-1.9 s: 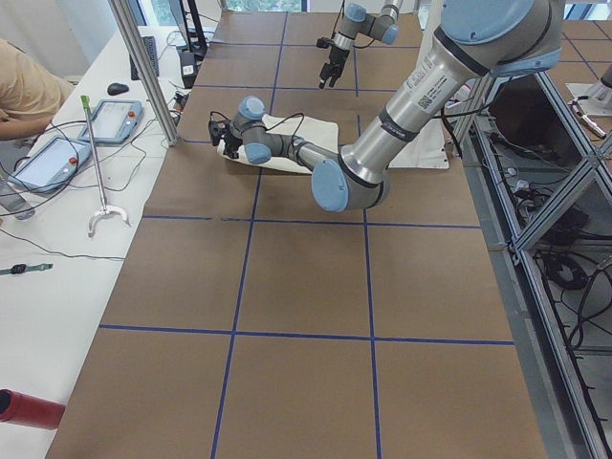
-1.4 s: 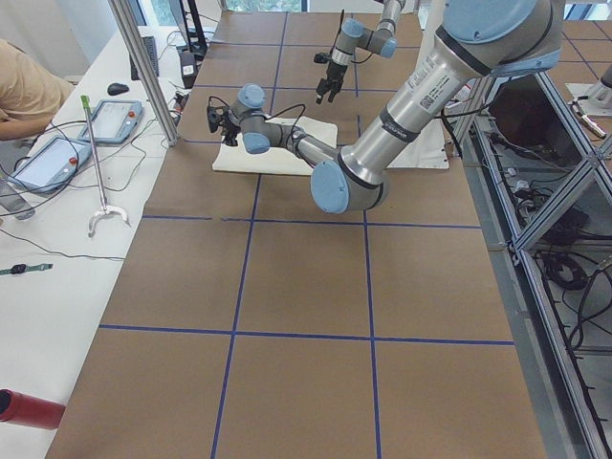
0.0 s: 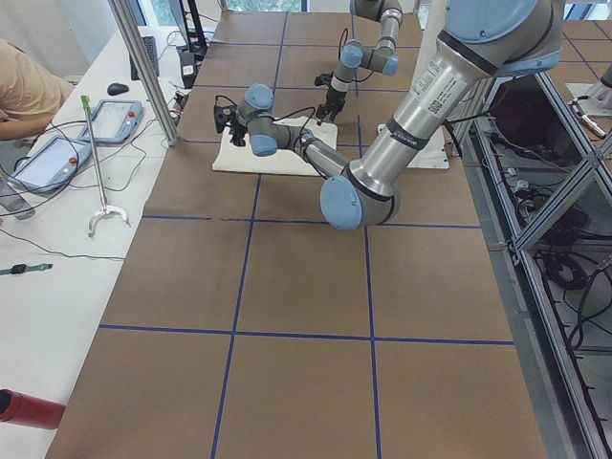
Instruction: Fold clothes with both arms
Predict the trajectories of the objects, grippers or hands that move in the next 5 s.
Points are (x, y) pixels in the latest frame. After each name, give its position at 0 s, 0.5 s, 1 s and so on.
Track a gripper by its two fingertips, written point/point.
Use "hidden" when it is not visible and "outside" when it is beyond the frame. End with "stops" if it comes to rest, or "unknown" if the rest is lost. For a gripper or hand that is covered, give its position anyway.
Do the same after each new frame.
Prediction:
cream shirt: (277, 146) (277, 146) (278, 146) (279, 145) (279, 144) (280, 143) (280, 143) (281, 143) (282, 143) (286, 138) (291, 133)
robot's left gripper: (232, 142)/(231, 135) (233, 142)/(232, 135) (234, 142)/(232, 135) (235, 141)/(234, 133) (268, 148)/(266, 139) (314, 164)/(310, 153) (337, 172)/(331, 162) (340, 174)/(336, 166) (339, 168)/(339, 168) (349, 153)/(348, 153) (324, 127)/(323, 126)
robot's right gripper: (319, 126)/(331, 121) (322, 128)/(332, 123) (327, 128)/(330, 127) (327, 125)/(328, 125) (329, 118)/(330, 118) (330, 117)/(330, 117) (329, 116)/(330, 116) (329, 116)/(330, 116) (331, 116)/(331, 116) (348, 102)/(349, 102) (333, 86)/(334, 86)

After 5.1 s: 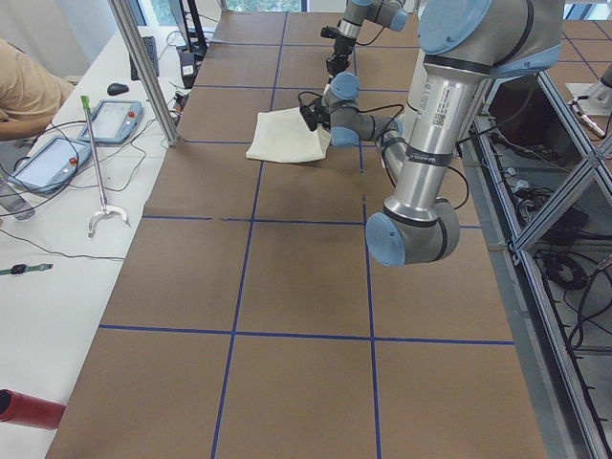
cream shirt: (292, 132) (286, 130) (280, 129) (278, 131) stops
robot's left gripper: (317, 124)/(317, 124) (277, 122)/(276, 121) (267, 133)/(267, 133) (264, 137)/(264, 137) (254, 141)/(254, 141) (248, 151)/(247, 144) (268, 150)/(268, 150) (286, 147)/(286, 147) (302, 153)/(302, 153) (312, 154)/(312, 154) (308, 138)/(308, 138)
robot's right gripper: (330, 85)/(330, 85) (299, 86)/(299, 86) (280, 92)/(281, 92) (270, 100)/(270, 99) (263, 105)/(264, 105) stops

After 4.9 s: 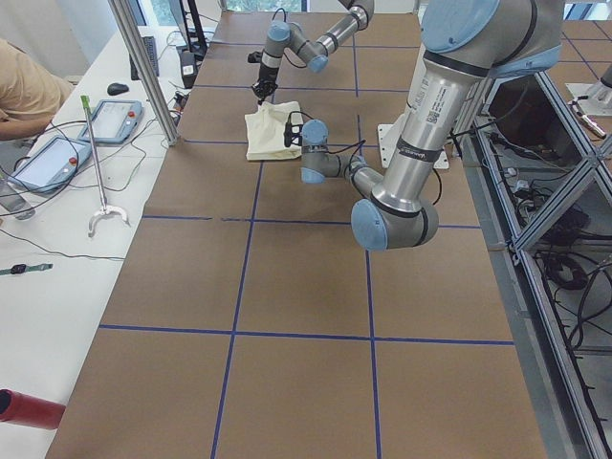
robot's left gripper: (310, 140)/(310, 140) (297, 133)/(297, 133) (291, 139)/(291, 139) (287, 148)/(287, 148) (281, 155)/(281, 155) (257, 172)/(257, 172) (222, 198)/(222, 198) (181, 235)/(181, 235) (169, 259)/(169, 259) (198, 278)/(207, 255) (232, 303)/(243, 270)
robot's right gripper: (260, 105)/(261, 105) (246, 94)/(253, 91) (241, 85)/(252, 79) (240, 84)/(252, 79) (240, 79)/(252, 75) (244, 58)/(255, 54) (252, 42)/(259, 36) (261, 22)/(266, 17) (268, 14)/(271, 8) (281, 7)/outside (286, 10)/(287, 2)

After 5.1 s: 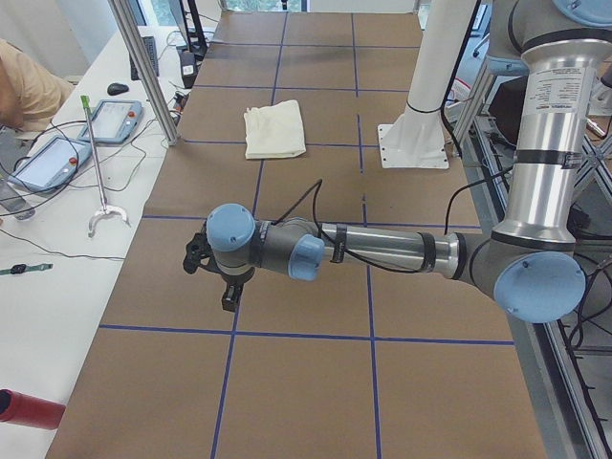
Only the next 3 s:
robot's left gripper: (236, 303)/(247, 270) (236, 308)/(251, 276) (239, 306)/(250, 274) (244, 290)/(254, 259) (250, 286)/(261, 257) (251, 290)/(262, 262) (250, 291)/(261, 263)
robot's right gripper: (286, 11)/(287, 3) (286, 14)/(287, 6) (287, 14)/(287, 6) (295, 16)/(294, 8) (302, 19)/(301, 11) (297, 20)/(295, 12) (295, 20)/(292, 13)

